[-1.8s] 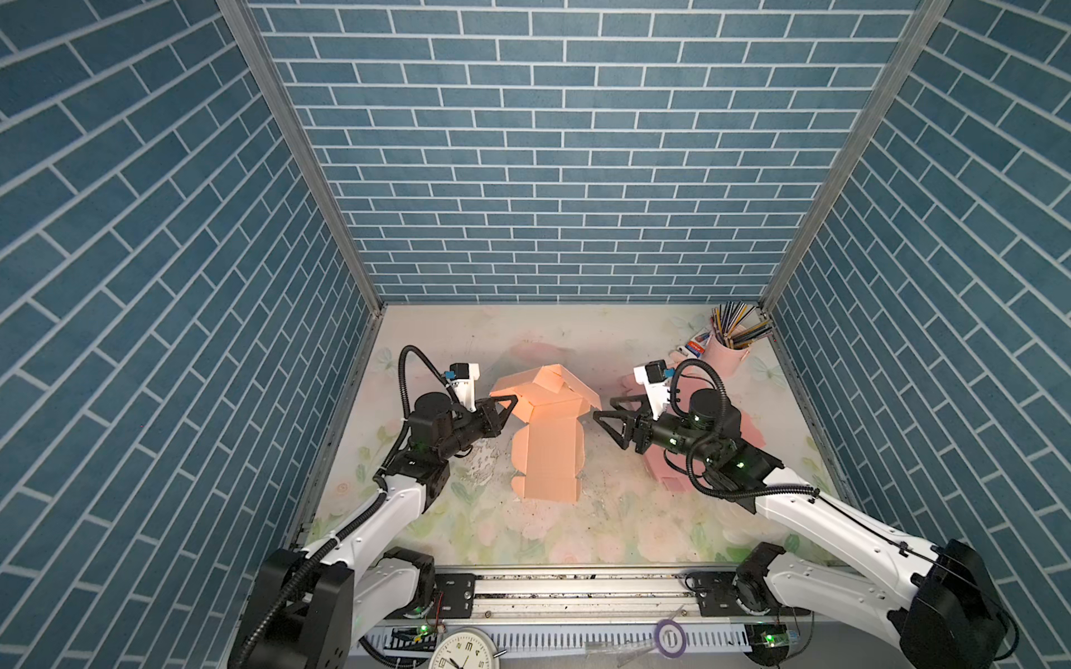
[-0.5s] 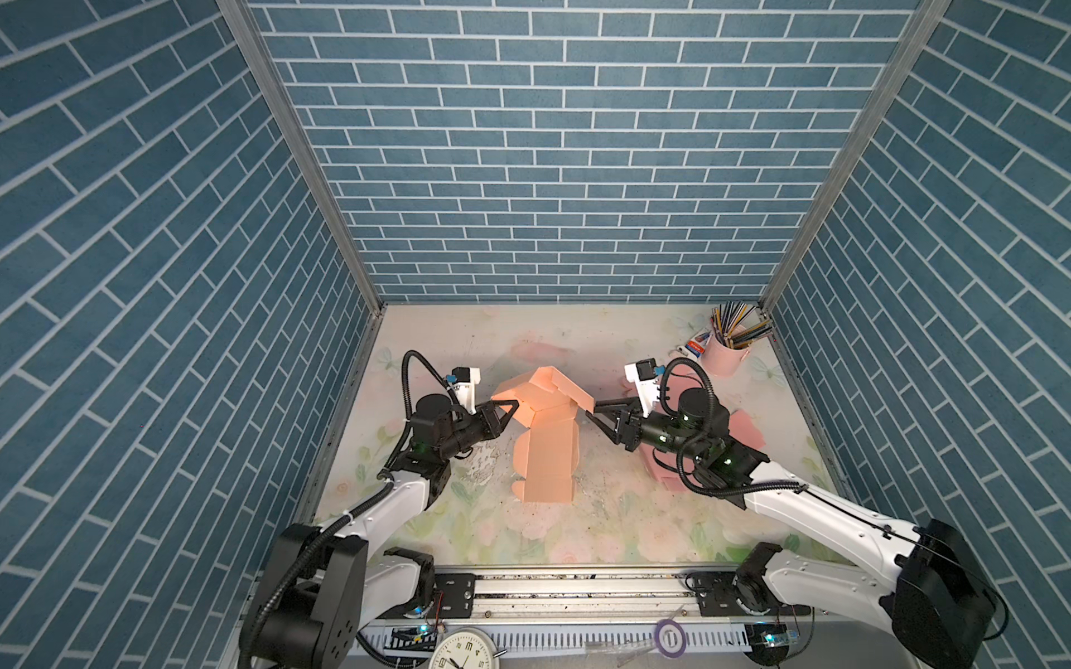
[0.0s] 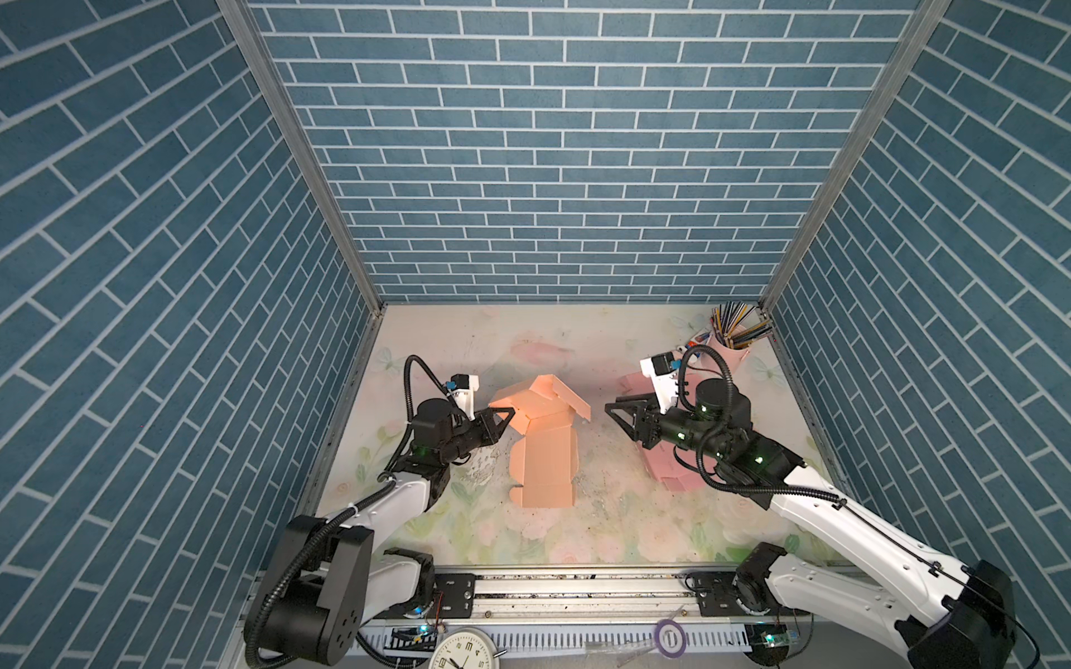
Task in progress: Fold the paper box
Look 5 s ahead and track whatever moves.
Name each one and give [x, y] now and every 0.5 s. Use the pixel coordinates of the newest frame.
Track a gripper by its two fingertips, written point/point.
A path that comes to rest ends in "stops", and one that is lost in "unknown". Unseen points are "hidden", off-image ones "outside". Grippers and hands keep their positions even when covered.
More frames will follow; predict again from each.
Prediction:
orange paper box: [544, 438] [547, 447] [550, 451] stops
robot's left gripper: [512, 411]/[513, 411] [518, 419]/[519, 418] [522, 421]/[523, 421] [521, 422]/[523, 422] [521, 427]/[523, 427] stops
robot's right gripper: [606, 406]/[615, 400] [588, 406]/[598, 399] [574, 415]/[583, 408] [558, 416]/[568, 409] [555, 412]/[570, 403] [558, 404]/[568, 398] [572, 399]/[575, 397] [574, 399]/[576, 397] [573, 401]/[576, 398] [575, 400]/[576, 399] [569, 407]/[579, 399]

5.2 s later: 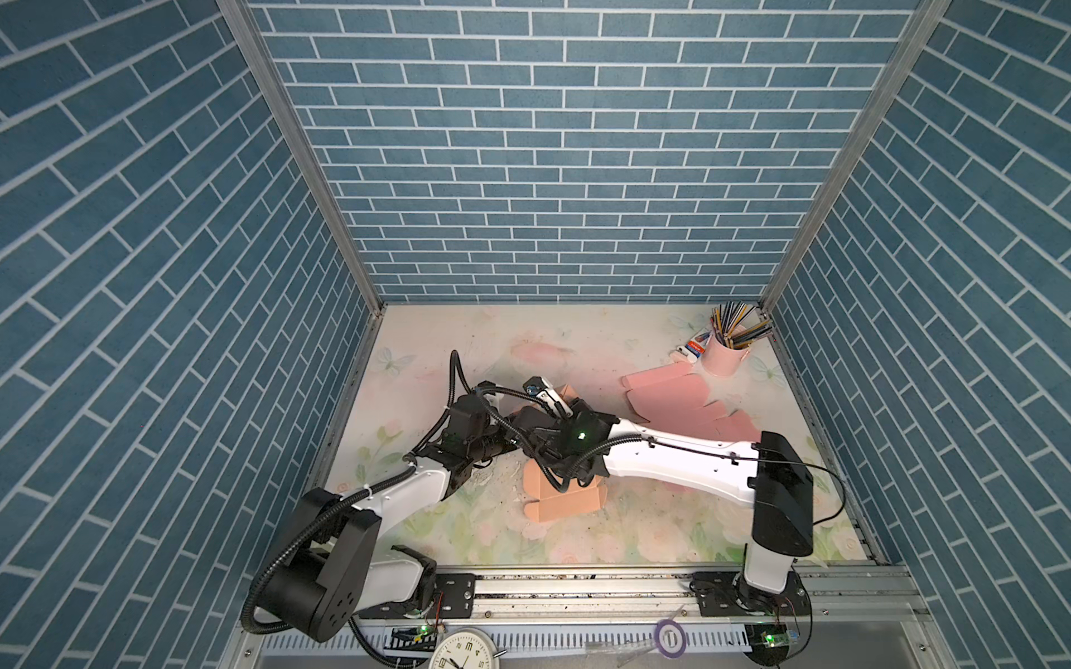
orange paper box: [557, 455] [566, 467] [569, 473] [566, 473] [564, 473] [564, 473] [564, 472] [563, 461] [563, 452] stops
robot's left gripper: [529, 427]/[530, 426] [537, 426]/[539, 426] [545, 430]/[547, 430] [545, 430]/[548, 431] [539, 433]/[545, 435] [532, 440]/[545, 443] [526, 452]/[542, 455] [528, 450]/[546, 453] [509, 442]/[535, 443] [493, 447]/[527, 444] [518, 465]/[534, 461]
robot's right gripper: [565, 414]/[579, 403] [580, 399]/[601, 389] [575, 401]/[593, 393] [570, 416]/[587, 409] [570, 427]/[587, 419] [559, 436]/[578, 424] [564, 431]/[577, 423] [580, 418]/[592, 412] [602, 428]/[612, 424] stops

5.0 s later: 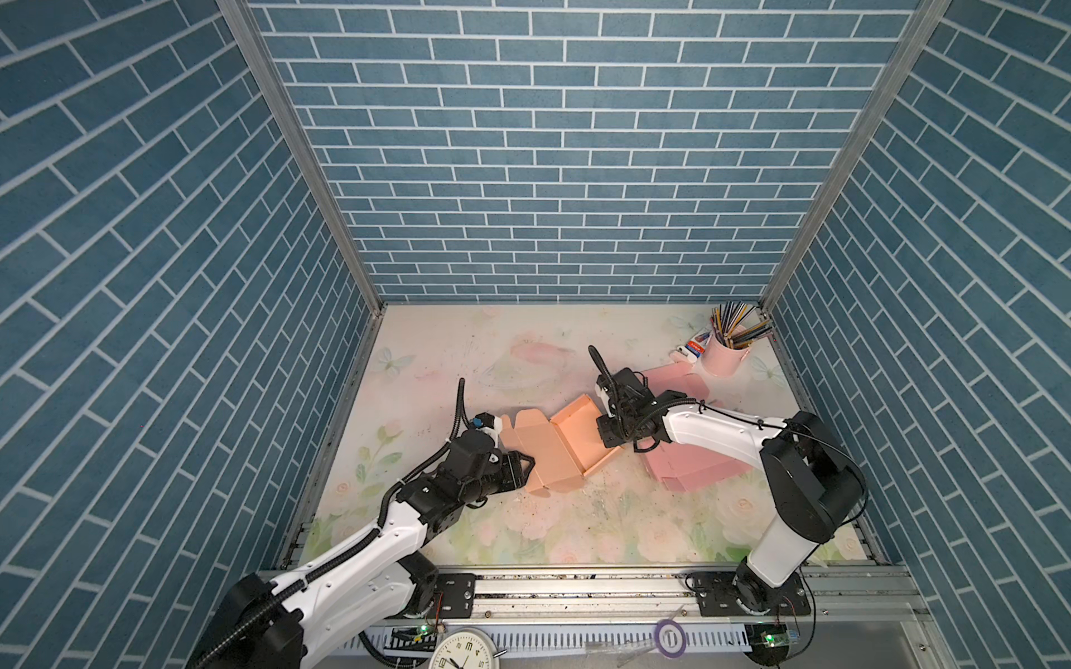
robot's left gripper: [518, 465]/[534, 462] [526, 458]/[531, 457] [527, 451]/[530, 451] [529, 429]/[530, 429] [532, 420]/[533, 420] [541, 425]/[542, 426] [541, 425]/[542, 426] [541, 425]/[541, 426] [537, 423]/[541, 426] [508, 418]/[535, 429] [505, 411]/[531, 414]
robot's right gripper: [600, 433]/[610, 430] [599, 430]/[616, 425] [610, 429]/[630, 423] [614, 426]/[634, 417] [604, 415]/[622, 403] [593, 396]/[607, 378] [575, 402]/[583, 385] [570, 406]/[575, 395] [577, 412]/[577, 410] [597, 419]/[598, 418] [601, 420]/[602, 419]

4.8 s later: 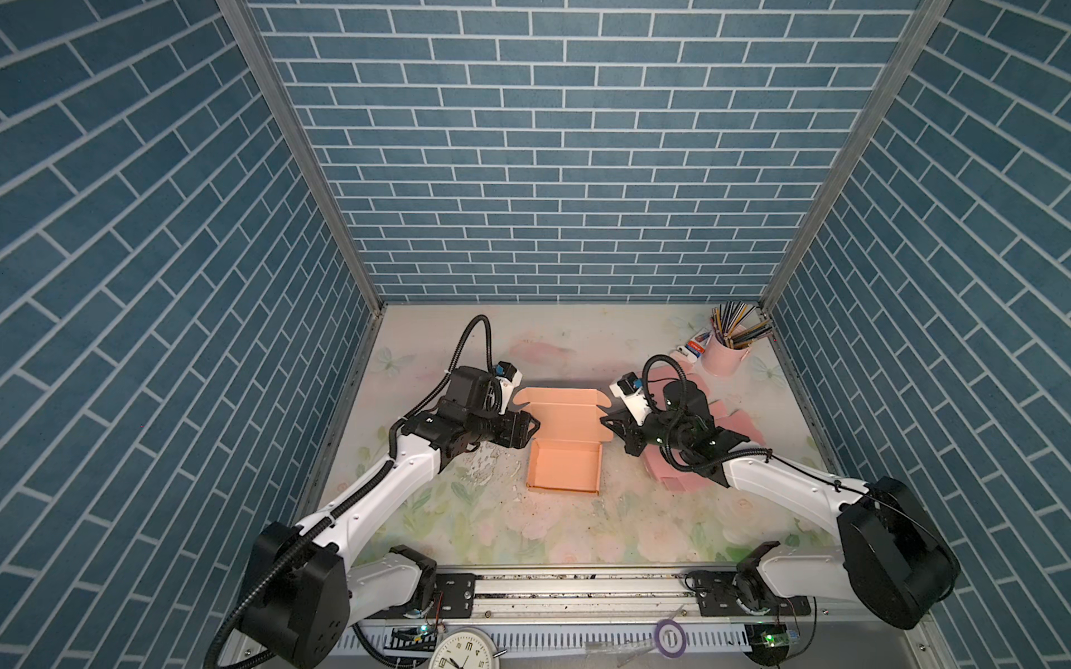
orange paper box: [564, 438] [565, 437] [565, 435] [566, 434] [568, 431] [569, 424] [567, 413] [569, 420] [562, 430] [561, 438] [561, 442]
robot's left gripper: [511, 416]/[538, 424] [515, 409]/[536, 410] [524, 414]/[534, 414] [528, 420]/[530, 420] [532, 420]/[533, 420] [534, 412]/[535, 412] [538, 396]/[538, 396] [538, 403]/[538, 403] [533, 412]/[534, 412] [531, 419]/[531, 419] [530, 424]/[531, 424]

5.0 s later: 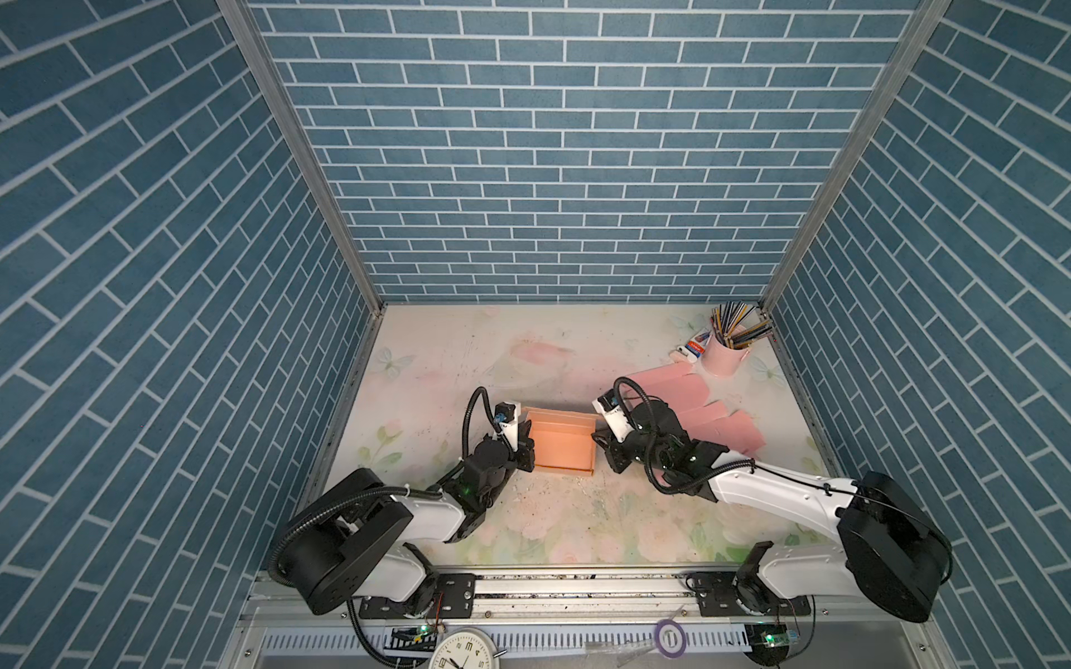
robot's left gripper: [530, 424]/[531, 424] [531, 425]/[531, 425] [535, 429]/[535, 429] [539, 427]/[540, 427] [541, 431]/[541, 431] [539, 438]/[540, 438] [541, 444]/[542, 444] [541, 451]/[543, 452] [539, 453]/[550, 458] [529, 465]/[563, 479] [525, 440]/[559, 450]
robot's right gripper: [592, 437]/[595, 434] [596, 442]/[599, 439] [596, 442]/[599, 440] [600, 450]/[603, 448] [603, 453]/[606, 450] [607, 466]/[613, 461] [621, 455]/[630, 448] [606, 422]/[616, 416] [595, 436]/[604, 431] [593, 440]/[602, 435] [595, 447]/[604, 442]

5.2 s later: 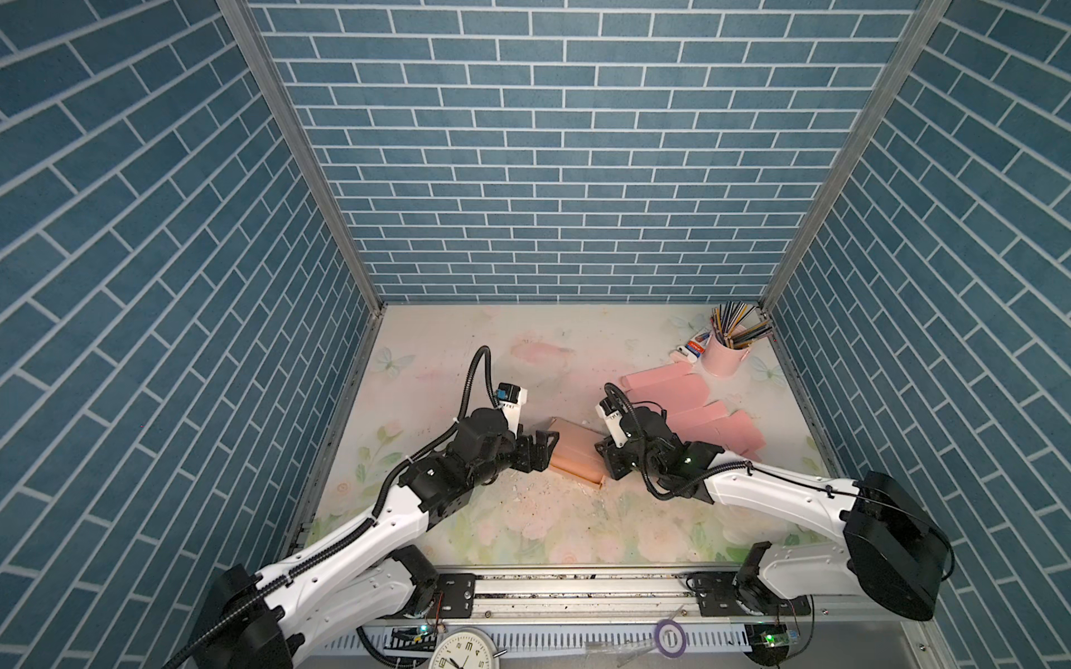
robot's left gripper: [524, 427]/[558, 435] [539, 425]/[568, 431] [538, 438]/[560, 443] [537, 444]/[556, 448] [537, 448]/[553, 452] [535, 454]/[553, 458] [529, 458]/[551, 464] [518, 456]/[544, 461] [513, 443]/[536, 445] [520, 440]/[538, 441] [527, 441]/[540, 442]
robot's right gripper: [596, 448]/[604, 443] [595, 450]/[603, 446] [599, 448]/[610, 442] [609, 473]/[621, 470] [608, 474]/[620, 472] [605, 473]/[617, 471] [598, 467]/[609, 466] [594, 466]/[604, 464] [592, 454]/[601, 453] [594, 444]/[602, 443] [592, 443]/[600, 441]

